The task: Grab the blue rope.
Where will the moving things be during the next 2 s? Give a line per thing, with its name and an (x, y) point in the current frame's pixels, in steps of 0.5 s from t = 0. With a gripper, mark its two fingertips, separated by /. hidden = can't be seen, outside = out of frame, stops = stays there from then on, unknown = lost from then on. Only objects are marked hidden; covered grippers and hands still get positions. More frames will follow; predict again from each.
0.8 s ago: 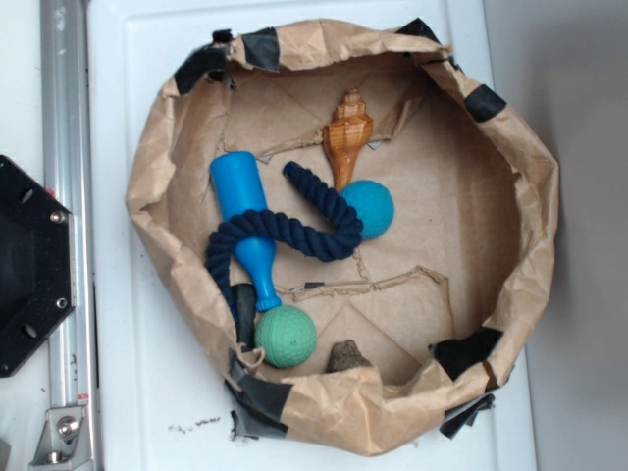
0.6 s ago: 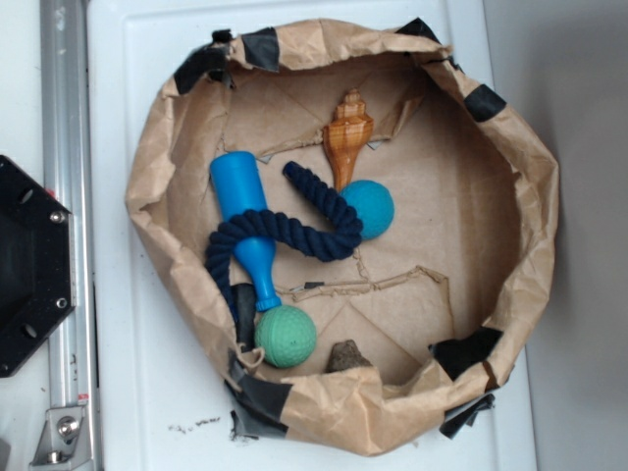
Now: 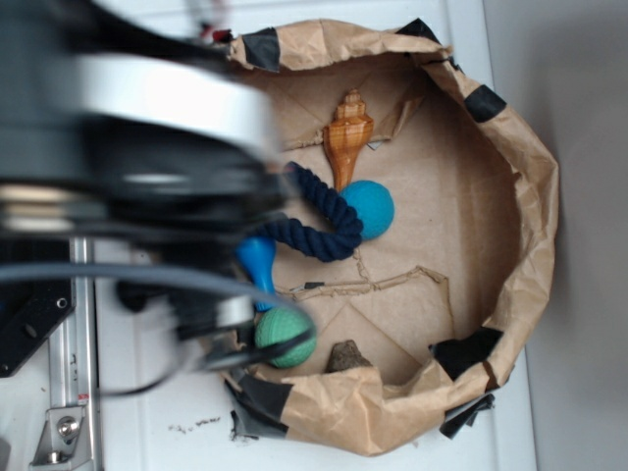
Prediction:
dark blue twisted rope: (289, 231) (289, 231) (289, 231) (273, 164) (263, 124)
black robot gripper: (182, 235)/(186, 128) (285, 248)/(291, 152) (316, 263)/(326, 201) (318, 188)/(325, 146) (319, 142)/(324, 113)

